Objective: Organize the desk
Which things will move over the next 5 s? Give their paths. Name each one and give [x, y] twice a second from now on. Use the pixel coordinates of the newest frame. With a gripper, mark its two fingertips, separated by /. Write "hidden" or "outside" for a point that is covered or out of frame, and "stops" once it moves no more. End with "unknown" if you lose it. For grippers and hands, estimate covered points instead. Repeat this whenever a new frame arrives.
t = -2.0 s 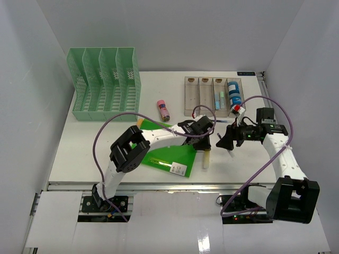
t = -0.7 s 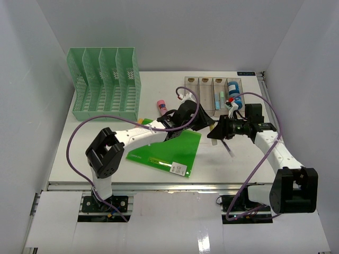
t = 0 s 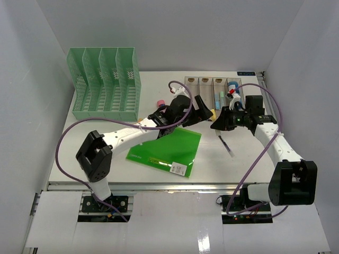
yellow highlighter: [216, 123] [220, 91] [220, 98] [220, 101] stops
orange highlighter: [138, 127] [138, 127] [138, 127] hidden hidden hidden [140, 126] [153, 122] [181, 130] [199, 132] [202, 131]
robot's left gripper: [196, 118]/[211, 113] [148, 129]/[165, 130] [131, 140]/[147, 140] [131, 135]/[142, 136] [130, 128]/[138, 130] [132, 130]/[138, 131] [134, 130]/[138, 131] [146, 122]/[150, 122] [182, 136]/[185, 137] [198, 135]/[201, 136] [201, 135]/[204, 135]
robot's right gripper: [211, 126]/[213, 126] [220, 89]/[223, 89] [217, 96]/[227, 96] [211, 122]/[217, 113] [215, 129]/[220, 120] [216, 129]/[220, 120] [217, 129]/[220, 120] [216, 129]/[219, 122] [200, 132]/[205, 127] [195, 128]/[204, 126] [197, 125]/[203, 124]

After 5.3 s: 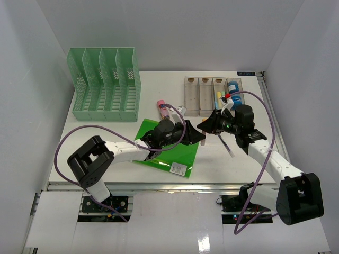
orange highlighter: [203, 132] [209, 126] [215, 111] hidden [218, 102] stops
purple pen: [226, 145] [226, 145] [226, 145] [226, 145] [226, 145] [226, 145] [225, 145] [224, 145] [222, 143] [212, 114] [205, 92]
robot's left gripper: [202, 135]/[205, 136] [192, 136]/[204, 138] [165, 155]/[178, 158] [159, 156]/[171, 158] [157, 158]/[169, 160] [155, 159]/[167, 159] [155, 160]/[167, 159] [153, 158]/[164, 157] [151, 160]/[163, 159] [153, 161]/[164, 160] [153, 162]/[165, 160]
robot's right gripper: [197, 126]/[200, 125] [203, 119]/[206, 119] [217, 88]/[221, 87] [216, 89]/[226, 88] [217, 101]/[229, 92] [223, 147]/[233, 137] [222, 148]/[231, 140] [224, 144]/[226, 142] [221, 145]/[222, 144] [207, 97]/[208, 97] [205, 90]/[205, 90]

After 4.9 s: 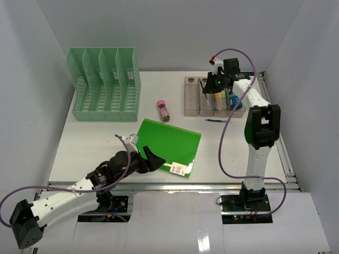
blue pen: [219, 121] [219, 121] [219, 121] [219, 121] [219, 121] [219, 121] [218, 124] [216, 130] [206, 108] [207, 93] [209, 99]
robot's right gripper: [204, 92]/[204, 92] [202, 92]/[208, 92] [213, 109]/[218, 99] [222, 131]/[223, 121] [221, 127]/[223, 118] [221, 125]/[222, 119] [220, 127]/[221, 124] [219, 132]/[219, 131] [206, 116]/[207, 116] [207, 93]/[208, 93] [207, 97]/[213, 97]

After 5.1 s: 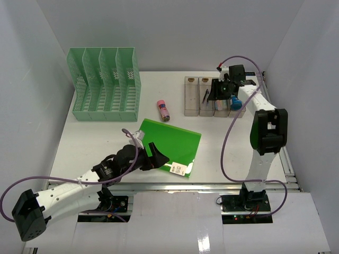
pink-capped pencil tube: [164, 111] [164, 111] [164, 111] [164, 111] [166, 109] [186, 98] [197, 94] [192, 100] stops
robot's left gripper: [156, 161]/[168, 159] [156, 130]/[171, 125] [155, 117]/[170, 113] [157, 115]/[169, 113] [160, 114]/[168, 113] [187, 97]/[197, 96] [192, 98]/[201, 97] [187, 98]/[199, 97] [179, 101]/[195, 99] [139, 143]/[152, 140] [135, 164]/[146, 156]
robot's right gripper: [208, 99]/[214, 98] [209, 127]/[213, 122] [214, 129]/[218, 124] [215, 129]/[218, 124] [216, 129]/[220, 124] [219, 128]/[223, 123] [220, 128]/[224, 123] [220, 128]/[224, 123] [217, 137]/[220, 130] [197, 168]/[195, 149] [181, 176]/[180, 159]

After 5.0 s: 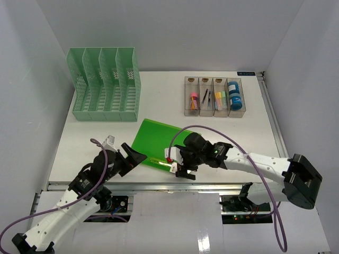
green plastic folder: [165, 148] [165, 148] [165, 148] [164, 148] [163, 148] [163, 148] [164, 149] [163, 146] [152, 133] [143, 114] [127, 86]
robot's left gripper: [135, 164]/[146, 156] [133, 170]/[144, 159] [135, 172]/[145, 159] [138, 171]/[147, 158] [144, 168]/[152, 155] [147, 164]/[151, 159] [149, 157]/[150, 155] [147, 146]/[149, 144] [137, 129]/[140, 128] [133, 113]/[137, 113] [118, 78]/[122, 78]
robot's right gripper: [181, 176]/[180, 159] [173, 175]/[174, 157] [172, 179]/[174, 161] [171, 173]/[171, 167] [171, 171]/[171, 169] [170, 171]/[171, 170] [172, 180]/[171, 172] [187, 159]/[185, 142] [196, 153]/[196, 137] [198, 154]/[197, 140] [199, 154]/[199, 139]

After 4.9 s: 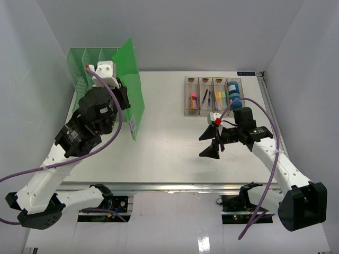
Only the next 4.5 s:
green plastic folder: [130, 87] [108, 75] [115, 66] [117, 62] [118, 57] [115, 50] [119, 51] [112, 47] [114, 60] [122, 68]
robot's left gripper: [121, 86]/[125, 86] [103, 63]/[107, 63] [108, 56]/[111, 55] [109, 53]/[112, 53] [110, 50]/[113, 49] [107, 46]/[110, 45] [107, 46]/[111, 46] [99, 39]/[102, 39] [102, 47]/[106, 47] [112, 54]/[116, 54]

